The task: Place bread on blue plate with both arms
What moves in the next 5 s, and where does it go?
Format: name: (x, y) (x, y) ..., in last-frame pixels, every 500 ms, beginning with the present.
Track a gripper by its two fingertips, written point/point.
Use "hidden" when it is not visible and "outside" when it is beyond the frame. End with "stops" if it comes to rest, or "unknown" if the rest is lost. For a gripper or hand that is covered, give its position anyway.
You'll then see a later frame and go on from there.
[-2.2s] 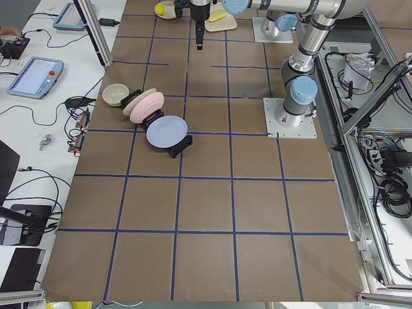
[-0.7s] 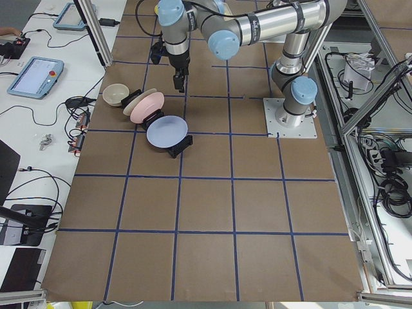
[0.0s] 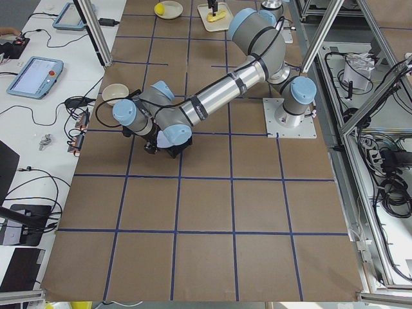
blue plate: (167, 131) (167, 131) (167, 131) (167, 131) hidden hidden hidden (195, 58) (194, 59) (191, 60) (189, 62)
yellow bread: (216, 15) (216, 15) (215, 9) (214, 3) (214, 1) (214, 0) (214, 0) (214, 0) (216, 0) (218, 1) (220, 2)
robot's left gripper: (160, 149)/(165, 131) (162, 154)/(166, 138) (163, 148)/(164, 144) (160, 146)/(160, 145) (162, 146)/(162, 145) (169, 132)/(170, 131) (182, 96)/(182, 95) (189, 73)/(190, 72) (185, 65)/(186, 64) (184, 65)/(184, 64) (184, 70)/(185, 69)
robot's right gripper: (214, 16)/(210, 8) (215, 17)/(213, 13) (212, 6)/(212, 5) outside outside outside outside outside outside (216, 0)/outside (216, 3)/(216, 2)

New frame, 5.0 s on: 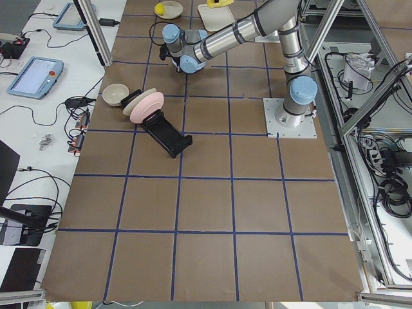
yellow bread: (220, 2) hidden hidden hidden hidden (183, 55) stops
robot's left gripper: (184, 70)/(185, 69) (180, 71)/(181, 62) (182, 72)/(184, 58) (187, 60)/(191, 47) (196, 54)/(199, 41) (198, 57)/(198, 45) (196, 57)/(196, 45) (196, 57)/(195, 45) (197, 54)/(197, 41) stops
robot's right gripper: (217, 3)/(217, 1) (204, 17)/(204, 16) (193, 34)/(193, 33) (184, 55)/(183, 54) (180, 57)/(178, 50) (177, 39)/(176, 28) outside outside (213, 2)/outside outside outside

